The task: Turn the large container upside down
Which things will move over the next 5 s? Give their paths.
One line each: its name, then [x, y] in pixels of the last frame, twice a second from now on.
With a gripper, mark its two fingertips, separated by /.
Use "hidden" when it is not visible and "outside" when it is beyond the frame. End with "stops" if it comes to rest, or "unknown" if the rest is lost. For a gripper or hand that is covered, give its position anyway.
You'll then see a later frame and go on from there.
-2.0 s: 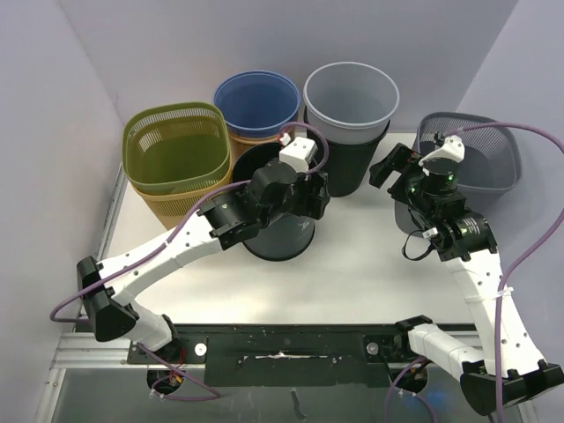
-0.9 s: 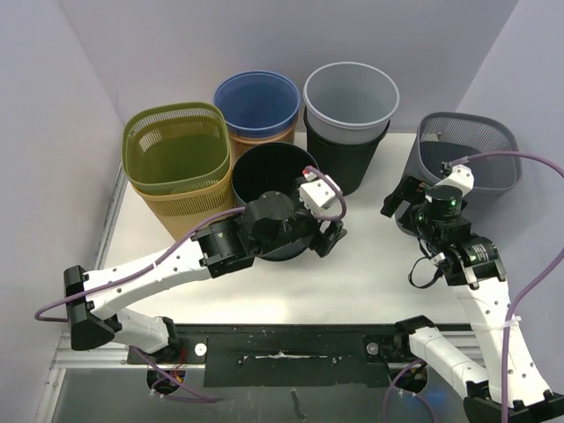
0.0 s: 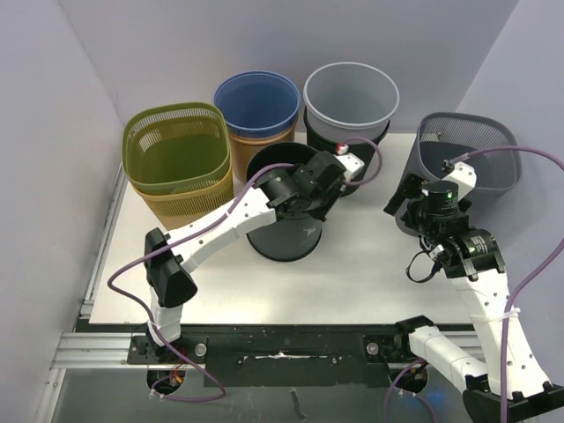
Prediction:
large dark blue bin: [285, 199] [336, 222] [335, 212] [334, 219] [333, 223] [343, 229] [360, 236] [370, 238] [366, 251] [371, 261] [375, 261]
grey slotted basket: [457, 174] [457, 174] [457, 174] [457, 174] [457, 174] [453, 171] [448, 167] [438, 162] stops
robot's left gripper: [326, 209]/[326, 209] [363, 214]/[363, 215] [325, 176]/[325, 176] [319, 185]/[325, 182] [299, 192]/[313, 193] [296, 195]/[312, 196] [286, 190]/[303, 193] [283, 189]/[300, 192] [284, 178]/[300, 180] [314, 177]/[330, 187] [306, 176]/[323, 186]
robot's right gripper: [393, 198]/[425, 215] [442, 189]/[479, 212] [445, 193]/[484, 216] [387, 206]/[417, 225] [368, 224]/[380, 234] [381, 222]/[381, 223] [414, 204]/[415, 205] [339, 192]/[340, 192] [322, 193]/[350, 190] [395, 200]/[427, 215] [371, 218]/[398, 234]

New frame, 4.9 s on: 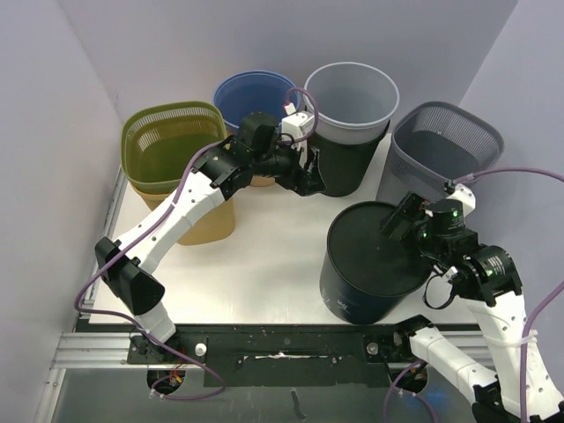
large dark blue bin: [375, 261] [375, 261] [378, 260] [417, 249] [437, 247] [441, 247] [466, 252] [468, 252] [481, 258] [483, 258] [486, 259]
robot's left gripper: [308, 177]/[325, 187] [303, 174]/[320, 184] [302, 250]/[316, 260] [355, 252]/[368, 259] [391, 252]/[403, 258] [365, 243]/[377, 246] [409, 246]/[420, 250] [392, 243]/[402, 247] [430, 262]/[438, 267] [398, 270]/[407, 275] [331, 220]/[342, 226]
robot's right gripper: [381, 221]/[409, 239] [352, 213]/[382, 224] [389, 217]/[422, 234] [405, 159]/[437, 179] [396, 166]/[428, 185] [398, 166]/[431, 186] [398, 165]/[430, 186] [399, 166]/[432, 186] [412, 162]/[448, 183] [425, 172]/[462, 192] [374, 226]/[408, 237]

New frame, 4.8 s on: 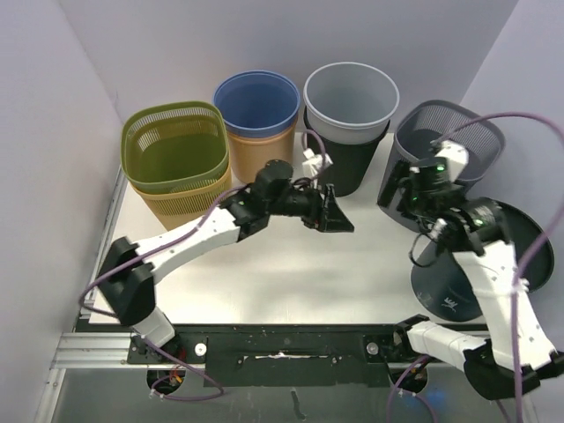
large dark blue bin: [483, 258] [491, 261] [498, 263] stops
grey slotted basket: [439, 162] [439, 162] [439, 162] [439, 162] [444, 170] [395, 189] [305, 209] [297, 220] [291, 233] [293, 234] [305, 238]
green slotted basket: [177, 158] [177, 158] [177, 158] [177, 158] [177, 158] [169, 156] [156, 155] [162, 162] stops
yellow slotted basket: [184, 189] [184, 189] [184, 189] [184, 189] [184, 189] [180, 189] [172, 189] [171, 194] stops
robot's left gripper: [344, 225]/[354, 229] [311, 225]/[325, 229] [307, 219]/[323, 225] [280, 202]/[297, 205] [277, 209]/[294, 212] [262, 194]/[279, 195] [239, 170]/[257, 168] [248, 171]/[265, 171] [280, 191]/[296, 194] [282, 193]/[299, 196] [271, 174]/[289, 178]
robot's right gripper: [385, 195]/[421, 208] [409, 234]/[442, 251] [374, 194]/[408, 204] [381, 136]/[417, 134] [397, 155]/[404, 153] [351, 161]/[352, 160] [276, 184]/[276, 183] [324, 182]/[325, 182] [338, 206]/[350, 207] [341, 208]/[354, 209] [361, 208]/[378, 211]

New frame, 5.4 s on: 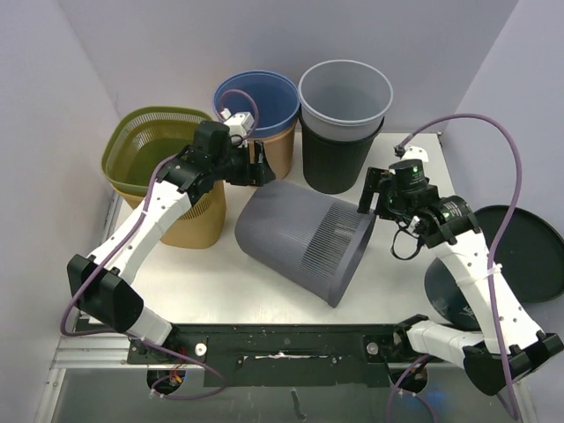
grey slotted basket: [306, 240] [308, 241] [301, 226] [308, 216] [308, 218] [311, 216] [314, 209] [311, 197] [314, 197] [317, 197] [386, 208]
robot's left gripper: [256, 175]/[274, 176] [283, 202]/[299, 207] [286, 198]/[302, 202] [257, 183]/[278, 186] [239, 198]/[260, 197] [254, 206]/[272, 205] [263, 184]/[280, 180] [310, 170]/[322, 171] [333, 170]/[347, 174] [270, 176]/[287, 174] [355, 189]/[372, 193]
robot's right gripper: [362, 201]/[391, 207] [358, 238]/[376, 248] [354, 208]/[357, 209] [363, 193]/[385, 198] [366, 193]/[386, 198] [365, 207]/[367, 208] [374, 201]/[376, 202] [357, 208]/[359, 209] [372, 175]/[391, 185] [385, 169]/[416, 181] [400, 165]/[433, 177]

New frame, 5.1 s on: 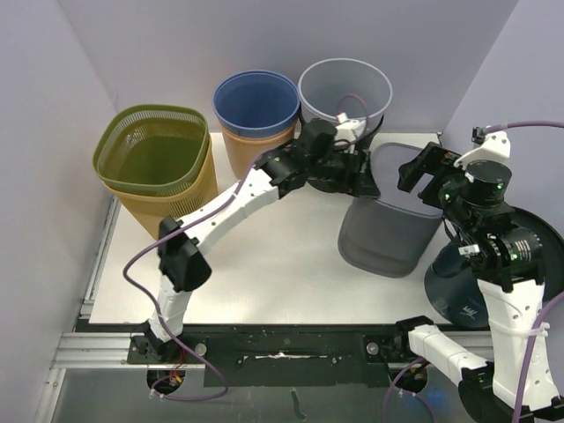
grey slotted basket: [397, 210] [406, 215] [407, 216] [407, 216] [436, 193] [442, 189] [447, 173] [453, 153] [446, 142] [438, 136] [431, 130]
robot's left gripper: [362, 189]/[379, 194] [303, 177]/[319, 181] [279, 174]/[295, 176] [271, 176]/[287, 177] [269, 180]/[285, 179] [265, 177]/[281, 177] [268, 180]/[283, 180] [264, 177]/[279, 178] [263, 177]/[278, 177] [263, 179]/[278, 179] [254, 181]/[270, 182]
robot's right gripper: [402, 166]/[435, 178] [381, 188]/[414, 192] [371, 196]/[403, 199] [327, 233]/[350, 222] [353, 195]/[383, 194] [358, 190]/[393, 189] [397, 206]/[431, 215] [420, 135]/[451, 145] [416, 161]/[448, 172] [416, 147]/[443, 161] [393, 119]/[420, 130]

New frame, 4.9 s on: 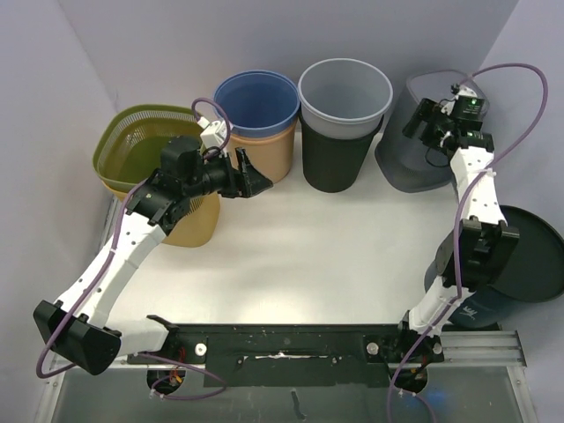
light grey bucket: [343, 113] [343, 113] [339, 116] [327, 130] [334, 132] [341, 145] [341, 159] [336, 167] [330, 174] [310, 183] [315, 195]
black bucket: [339, 139] [339, 139] [337, 143] [330, 158] [339, 161] [350, 169] [354, 180] [349, 189] [347, 192] [336, 194] [344, 202]
robot's left gripper: [255, 182]/[271, 182] [251, 181]/[268, 181] [245, 181]/[262, 182] [245, 185]/[262, 185] [248, 183]/[264, 184] [243, 133]/[261, 137] [322, 155]/[341, 169] [342, 177]/[359, 192] [343, 190]/[343, 191] [298, 178]/[299, 178] [305, 183]/[306, 183]
robot's right gripper: [403, 128]/[429, 140] [380, 82]/[403, 99] [381, 102]/[382, 103] [370, 98]/[372, 99] [379, 100]/[381, 102] [383, 109]/[385, 110] [358, 117]/[360, 118] [355, 115]/[358, 116] [356, 111]/[375, 116] [382, 143]/[384, 143] [315, 173]/[333, 171]

